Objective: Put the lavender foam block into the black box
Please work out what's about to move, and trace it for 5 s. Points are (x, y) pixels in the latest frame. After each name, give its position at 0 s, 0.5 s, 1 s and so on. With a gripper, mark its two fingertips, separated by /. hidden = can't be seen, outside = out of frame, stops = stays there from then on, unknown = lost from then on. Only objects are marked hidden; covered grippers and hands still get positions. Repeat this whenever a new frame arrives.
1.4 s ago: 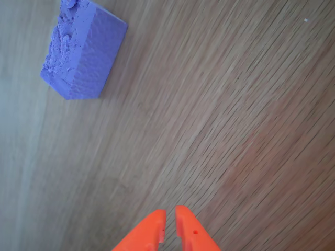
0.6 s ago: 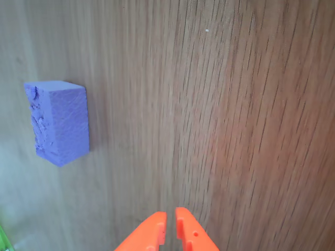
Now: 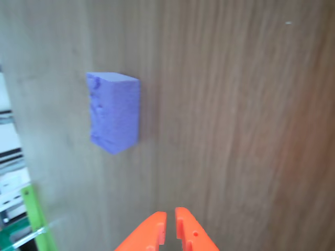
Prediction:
lavender foam block: (113, 110) (124, 101) (135, 92) (146, 84) (97, 109) (114, 139) (131, 169) (151, 161) (158, 151) (159, 142) (148, 136)
orange gripper: (164, 212)/(178, 208) (164, 212)/(179, 208) (164, 212)/(179, 208) (164, 213)/(179, 209) (164, 212)/(179, 208) (163, 212)/(178, 208) (162, 211)/(177, 207) (164, 210)/(179, 206) (91, 217)/(180, 206) (16, 224)/(180, 207) (8, 226)/(180, 206)

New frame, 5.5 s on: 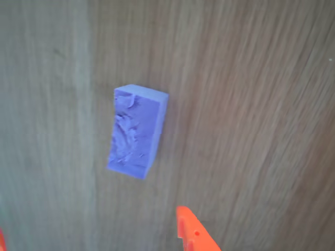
lavender foam block: (137, 130) (140, 152) (143, 173) (145, 193) (137, 208) (92, 218) (103, 220) (150, 218) stops
orange gripper: (0, 228)/(180, 206) (0, 227)/(179, 206) (0, 227)/(179, 206) (0, 227)/(178, 206) (1, 227)/(178, 205) (4, 224)/(179, 203) (47, 219)/(179, 203) (115, 214)/(180, 204) stops

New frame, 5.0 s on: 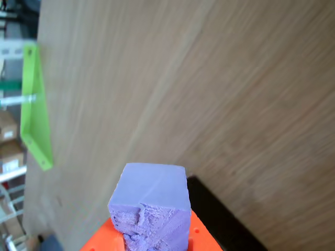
lavender foam block: (151, 218) (151, 218) (157, 157) (157, 114) (137, 138) hidden hidden hidden hidden hidden hidden
orange gripper: (117, 214)/(180, 205) (116, 214)/(180, 204) (52, 226)/(179, 204) (24, 229)/(178, 204) (124, 206)/(178, 205) (139, 208)/(178, 206) (154, 210)/(178, 206) (163, 211)/(179, 206) stops

